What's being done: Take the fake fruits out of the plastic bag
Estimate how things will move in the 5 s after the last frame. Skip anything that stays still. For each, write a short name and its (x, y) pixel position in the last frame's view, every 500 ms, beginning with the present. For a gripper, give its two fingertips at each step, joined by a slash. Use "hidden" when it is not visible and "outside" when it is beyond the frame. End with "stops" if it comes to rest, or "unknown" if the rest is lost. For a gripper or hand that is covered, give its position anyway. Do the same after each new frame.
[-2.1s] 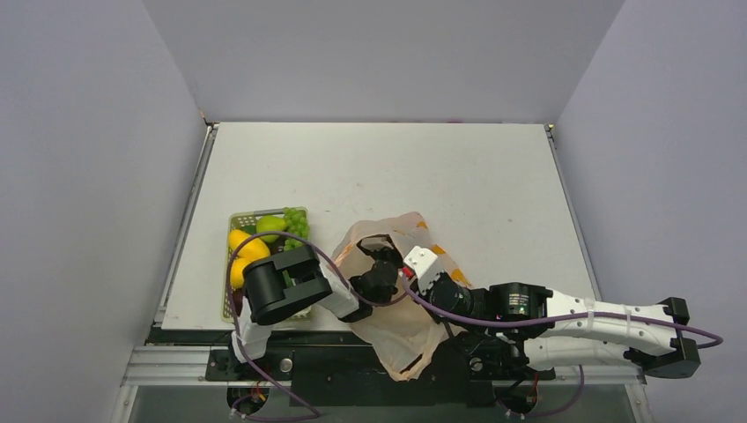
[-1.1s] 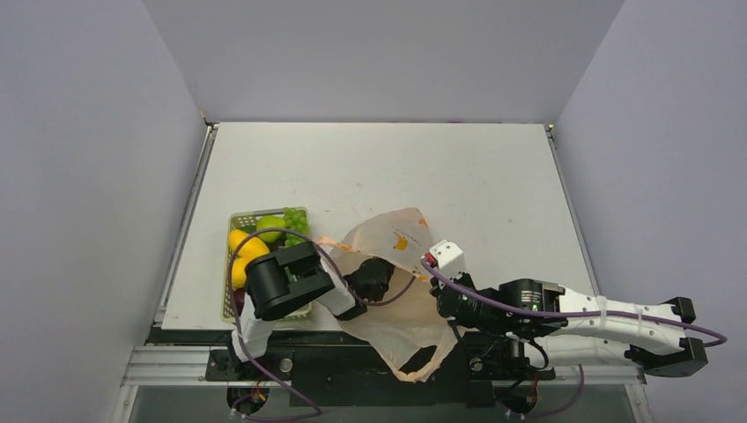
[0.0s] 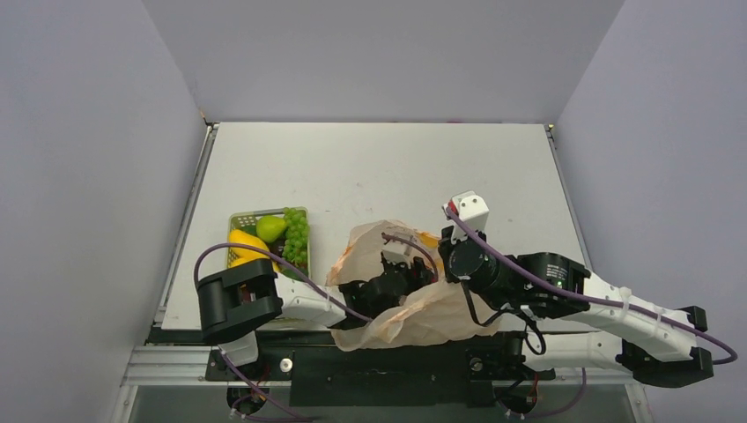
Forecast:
peach plastic bag with banana print: (403, 289) (399, 292) (394, 276) (392, 274) (393, 285) (391, 297) (392, 298) (399, 237) (415, 219) (433, 238) (451, 247)
red fake fruit: hidden hidden (419, 273) (411, 274) (388, 272) (392, 280) (398, 300) hidden hidden hidden (450, 236)
robot's left gripper: (416, 265)/(432, 270) (407, 256)/(425, 266) (405, 247)/(418, 252) (411, 249)/(425, 260) (383, 258)/(398, 265) (384, 263)/(400, 269) (382, 269)/(403, 275) (404, 213)/(424, 215) (392, 240)/(410, 241) (411, 250)/(424, 254) (419, 265)/(433, 270)
robot's right gripper: (439, 248)/(442, 247) (456, 255)/(459, 253) (458, 251)/(461, 250) (450, 254)/(453, 253) (462, 249)/(465, 248) (435, 287)/(469, 272) (415, 304)/(434, 298) (450, 219)/(454, 219) (436, 266)/(466, 260) (443, 259)/(465, 263) (473, 277)/(492, 291)

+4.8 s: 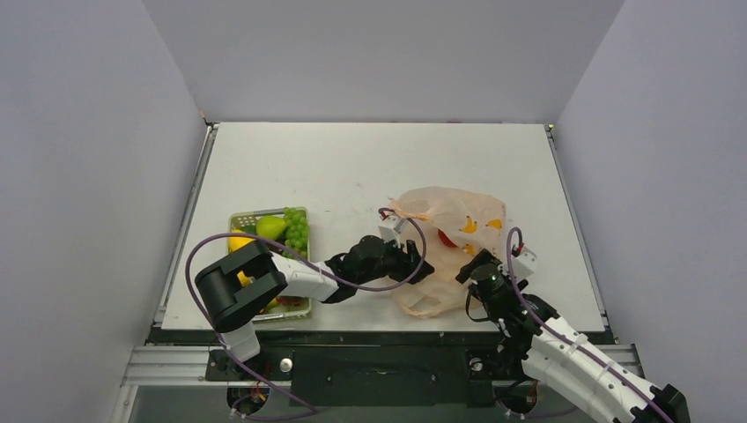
peach plastic bag with banana print: (448, 248) (457, 247) (453, 244) (453, 243) (452, 245) (456, 224) (452, 200) (452, 191) (439, 196) (437, 204) (440, 206)
red fake fruit: (449, 235) (453, 237) (455, 234) (463, 233) (462, 235) (439, 236) (388, 255) hidden hidden (272, 266) (272, 266)
robot's left gripper: (419, 263)/(433, 268) (432, 250)/(448, 256) (431, 230)/(461, 240) (446, 217)/(476, 231) (449, 221)/(473, 234) (438, 223)/(458, 226) (412, 282)/(429, 285) (272, 285)/(304, 278) (247, 261)/(284, 249) (254, 248)/(292, 236) (183, 199)/(221, 191)
robot's right gripper: (463, 269)/(488, 287) (474, 281)/(483, 286) (471, 279)/(478, 283) (466, 278)/(472, 281) (468, 278)/(471, 279) (477, 262)/(479, 263) (492, 196)/(494, 197) (490, 199)/(492, 200) (473, 205)/(499, 207) (482, 187)/(521, 194) (565, 182)/(610, 197)

